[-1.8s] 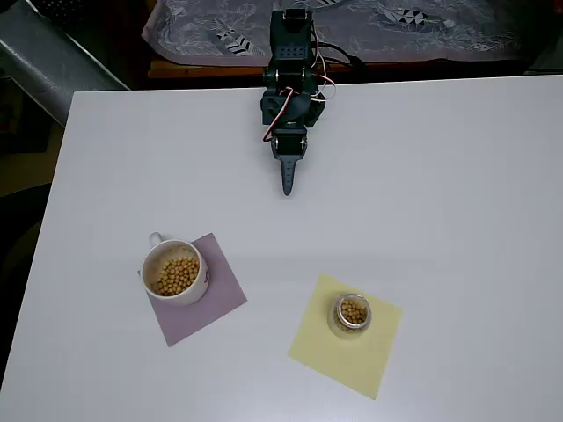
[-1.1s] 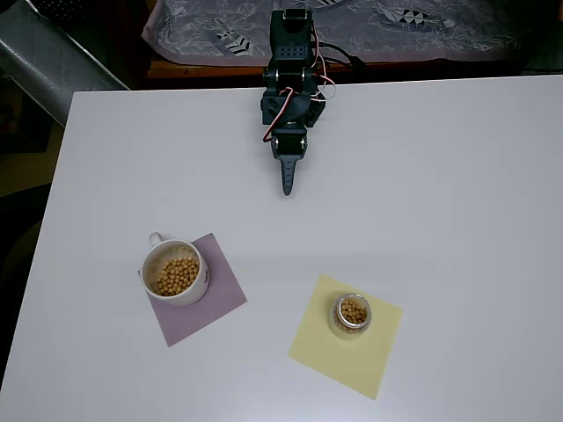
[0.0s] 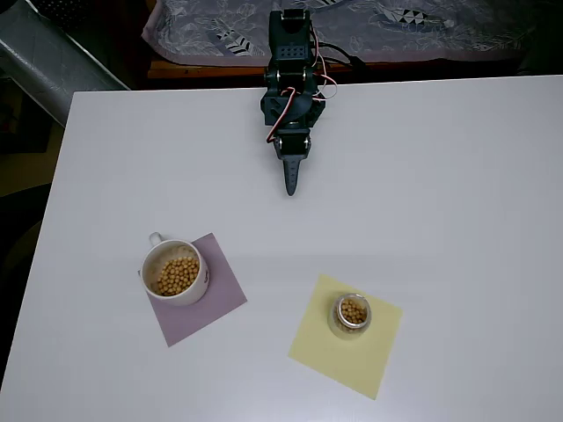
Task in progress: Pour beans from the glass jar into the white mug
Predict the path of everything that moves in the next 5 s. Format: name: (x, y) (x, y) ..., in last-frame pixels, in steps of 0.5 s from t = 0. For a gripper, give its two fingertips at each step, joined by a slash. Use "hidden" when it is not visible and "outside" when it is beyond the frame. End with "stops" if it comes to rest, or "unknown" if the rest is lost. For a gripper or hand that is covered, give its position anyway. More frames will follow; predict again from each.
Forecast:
glass jar: (351, 316) (351, 316) (351, 316) (351, 316) (351, 316) (348, 316) (339, 314) (300, 307) (261, 288) (238, 266) (226, 266)
gripper: (290, 197)/(290, 197) (262, 180)/(284, 188) (259, 212)/(336, 240) (284, 271)/(360, 272) (324, 309)/(404, 299) (333, 338)/(386, 330) (332, 334)/(367, 330) (290, 325)/(321, 327) (259, 305)/(275, 314) (238, 278)/(242, 288) (236, 283)/(234, 292)

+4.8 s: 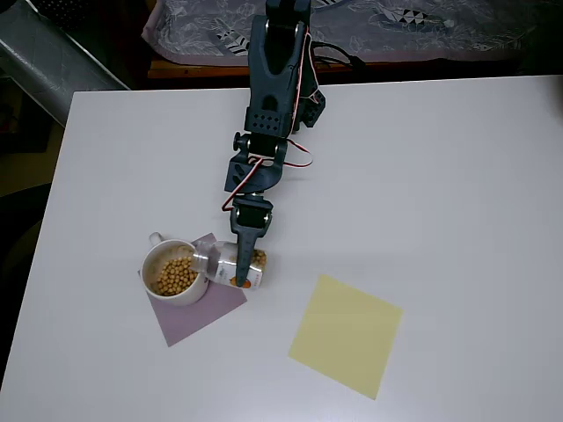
glass jar: (229, 264) (223, 271) (218, 277) (213, 279) (213, 282) (212, 284) (198, 282) (226, 276) (286, 269) (333, 283) (350, 311)
gripper: (238, 278)/(238, 288) (231, 288)/(227, 298) (229, 295)/(213, 302) (227, 297)/(203, 301) (226, 300)/(196, 301) (229, 302)/(197, 302) (214, 301)/(184, 302) (211, 288)/(208, 296) (287, 268)/(322, 268) (317, 303)/(353, 299) (337, 334)/(374, 328)

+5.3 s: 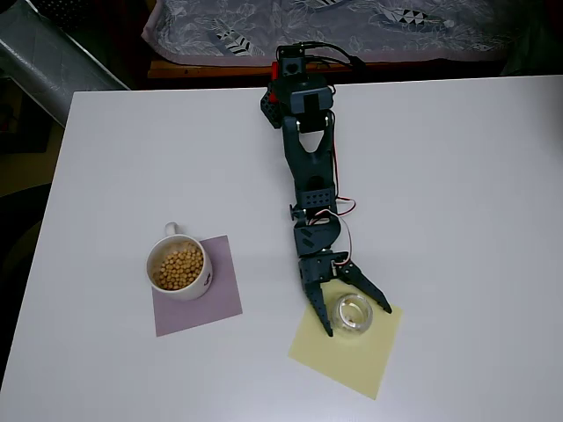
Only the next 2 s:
gripper: (335, 333)/(389, 324) (322, 302)/(377, 294) (287, 227)/(306, 219) (270, 200)/(282, 196) (277, 199)/(277, 201)

